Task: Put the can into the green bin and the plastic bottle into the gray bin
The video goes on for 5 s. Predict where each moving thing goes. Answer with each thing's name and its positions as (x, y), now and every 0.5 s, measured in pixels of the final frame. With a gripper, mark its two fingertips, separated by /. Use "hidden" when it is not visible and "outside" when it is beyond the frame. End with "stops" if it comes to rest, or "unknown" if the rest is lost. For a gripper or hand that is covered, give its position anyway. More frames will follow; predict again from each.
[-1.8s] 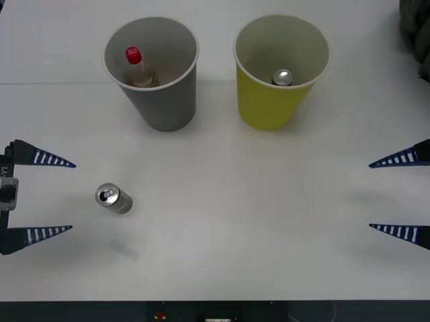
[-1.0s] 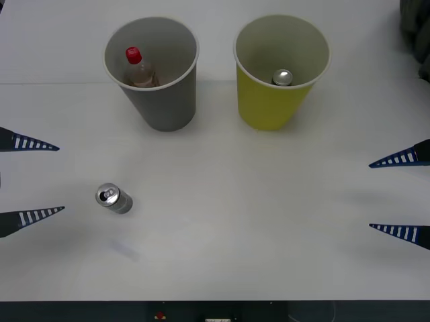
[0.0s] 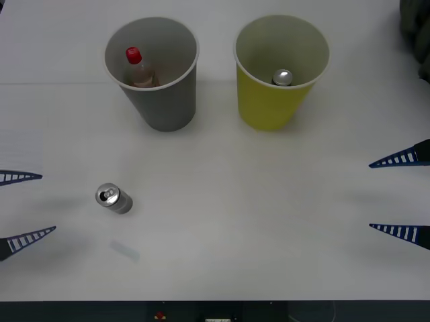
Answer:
black and silver Pepsi can: (114, 199) (114, 199) (114, 199) (114, 199) (114, 199) (114, 199) (111, 200) (109, 205) (116, 201) (131, 183) (138, 153)
robot's left gripper: (55, 225)/(43, 177) (73, 224)/(57, 183) (96, 214)/(76, 178) (118, 214)/(98, 181) (135, 208)/(114, 176) (130, 199)/(120, 184) (125, 194)/(124, 192) (124, 199)/(123, 197) (133, 195)/(131, 193) (150, 176)/(148, 175) (158, 151)/(156, 149)

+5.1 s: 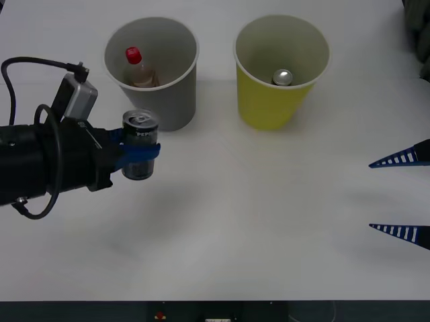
black and silver Pepsi can: (139, 145) (184, 93) (229, 42) (271, 28) (284, 37) (276, 64) (266, 82) (264, 86) stops
robot's left gripper: (159, 141)/(156, 139) (191, 81)/(189, 80) (248, 38)/(246, 36) (287, 23)/(285, 22) (299, 31)/(296, 29) (310, 37)/(285, 23) (294, 50)/(260, 19) (241, 99)/(215, 56) (177, 164)/(165, 109) (132, 201)/(129, 142) (105, 224)/(106, 167)

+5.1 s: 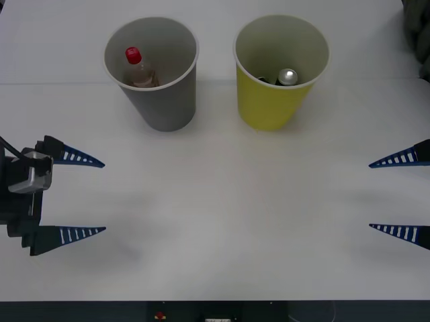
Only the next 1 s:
robot's left gripper: (104, 227)/(105, 170) (95, 229)/(100, 174) (97, 223)/(100, 167)

